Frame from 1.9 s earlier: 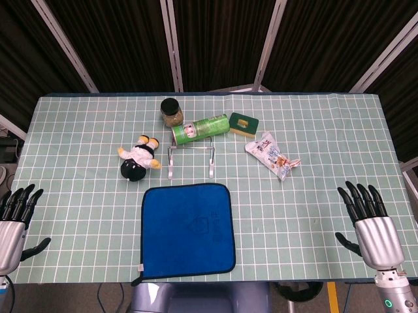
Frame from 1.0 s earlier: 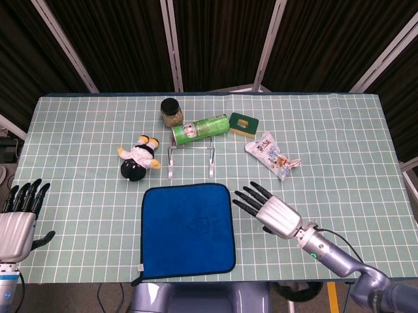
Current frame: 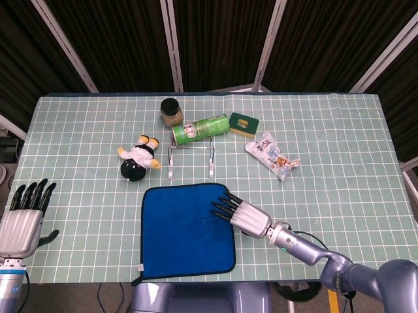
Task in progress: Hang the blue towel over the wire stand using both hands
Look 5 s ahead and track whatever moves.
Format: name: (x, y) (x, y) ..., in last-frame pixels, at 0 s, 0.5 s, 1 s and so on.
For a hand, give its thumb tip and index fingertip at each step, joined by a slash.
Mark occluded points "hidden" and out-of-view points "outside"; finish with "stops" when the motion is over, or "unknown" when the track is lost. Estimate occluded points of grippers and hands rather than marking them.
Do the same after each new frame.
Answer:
left robot hand: (58, 231)/(56, 183) (58, 230)/(55, 183) (57, 230)/(55, 182) (57, 230)/(55, 182) (58, 230)/(55, 182) (78, 225)/(84, 187) (106, 225)/(118, 199) (131, 230)/(146, 213) (143, 232)/(158, 218) (143, 232)/(157, 218) (138, 232)/(152, 217)
right robot hand: (241, 231)/(210, 211) (233, 231)/(202, 212) (225, 230)/(199, 212) (219, 226)/(206, 219) (216, 224)/(212, 221) stops

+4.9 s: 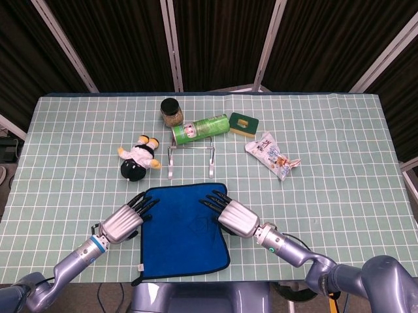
blue towel: (185, 231) (185, 230) (185, 230) (188, 225) (189, 202) (187, 170) (184, 144) (185, 135) (190, 143) (191, 149) (192, 152)
left robot hand: (137, 233)/(151, 217) (144, 231)/(156, 219) (149, 227)/(159, 219) (153, 218)/(161, 211) (152, 191)/(158, 183) (144, 154)/(149, 146) (137, 129)/(141, 121) (134, 122)/(137, 115) (140, 133)/(144, 125) (147, 140)/(151, 133) (150, 144)/(154, 136)
right robot hand: (218, 224)/(213, 219) (218, 224)/(212, 219) (218, 224)/(212, 219) (219, 218)/(213, 213) (219, 193)/(213, 186) (222, 156)/(216, 148) (225, 127)/(219, 120) (231, 116)/(226, 110) (235, 125)/(231, 119) (230, 131)/(226, 125) (230, 134)/(225, 128)

